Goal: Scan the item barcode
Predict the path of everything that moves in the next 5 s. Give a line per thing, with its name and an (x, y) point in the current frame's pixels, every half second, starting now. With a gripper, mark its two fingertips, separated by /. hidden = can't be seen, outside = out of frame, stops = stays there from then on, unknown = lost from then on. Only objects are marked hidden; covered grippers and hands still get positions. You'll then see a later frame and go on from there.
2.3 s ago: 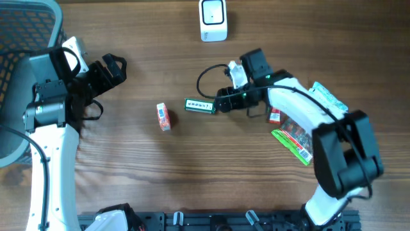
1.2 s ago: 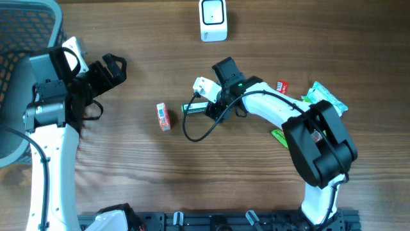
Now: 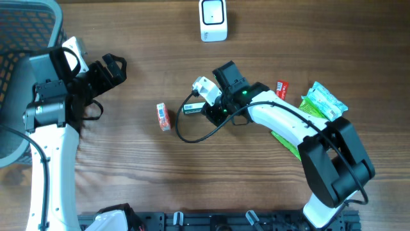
green and white box: (198, 107) (197, 104) (197, 98) (196, 98) (196, 98) (197, 98) (196, 98) (196, 97) (197, 96) (198, 94) (198, 93)
robot's right gripper: (203, 112)/(203, 111) (202, 115)/(202, 115) (196, 101)/(203, 94) (202, 107)/(202, 79) (204, 105)/(205, 79) (201, 110)/(201, 90) (200, 108)/(205, 95) (198, 104)/(207, 92) (204, 101)/(211, 91) (202, 98)/(214, 81) (202, 102)/(209, 85)

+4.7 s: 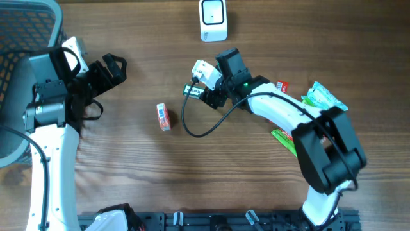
green and white box: (198, 93) (199, 92) (195, 76) (187, 47) (190, 14) (212, 13) (217, 15) (217, 15) (229, 38) (251, 75) (263, 97)
robot's right gripper: (200, 96)/(210, 76) (203, 101)/(209, 90) (202, 88)/(205, 82) (193, 59)/(199, 55) (192, 16)/(195, 16) (211, 19)/(212, 20) (210, 24)/(211, 26) (210, 23)/(212, 25) (232, 13)/(236, 15) (271, 92)/(277, 92) (256, 84)/(285, 82)

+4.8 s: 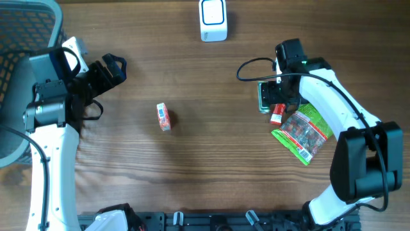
small red tissue packet: (163, 117) (163, 117) (163, 117) hidden hidden hidden hidden (208, 99) (208, 100) (219, 92) (237, 55)
robot's right gripper: (266, 100)/(293, 98) (207, 80)/(227, 76) (157, 117)/(175, 110) (164, 117)/(167, 116) (214, 96)/(218, 95) (204, 99)/(219, 96) (207, 88)/(227, 83) (209, 92)/(216, 90) (210, 100)/(215, 99) (220, 91)/(221, 91) (251, 48)/(252, 48)

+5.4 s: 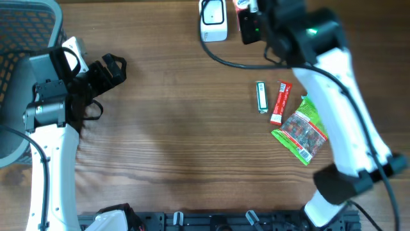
small red tissue packet: (245, 13) hidden hidden (220, 10) (225, 10) (248, 46) (270, 82) (283, 103) stops
robot's right gripper: (253, 14)/(254, 14) (232, 11)/(233, 11) (222, 6)/(223, 5) (222, 13)/(222, 13) (228, 12)/(229, 12) (269, 69)/(270, 68) (262, 95)/(292, 88) (247, 42)/(277, 39) (243, 39)/(273, 35) outside (371, 85)/outside

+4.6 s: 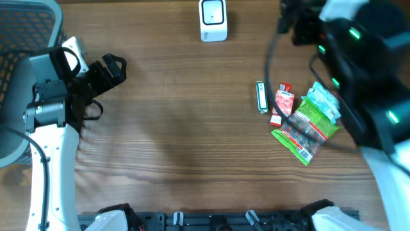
robot's left gripper: (96, 77)/(123, 62) (96, 77)/(123, 62) (96, 77)/(124, 62) (96, 77)/(124, 62) (96, 77)/(124, 62) (96, 77)/(124, 62) (96, 77)/(124, 62) (84, 75)/(121, 66) (66, 157)/(110, 155) (57, 126)/(105, 135) (90, 111)/(128, 116)
robot's right gripper: outside (388, 113)/outside (347, 128)/(402, 120) (311, 116)/(350, 108) (290, 119)/(325, 115) stops

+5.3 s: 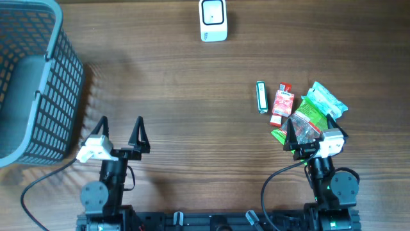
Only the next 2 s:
robot's left gripper: (106, 116)/(138, 116) (109, 120)/(144, 123) stops

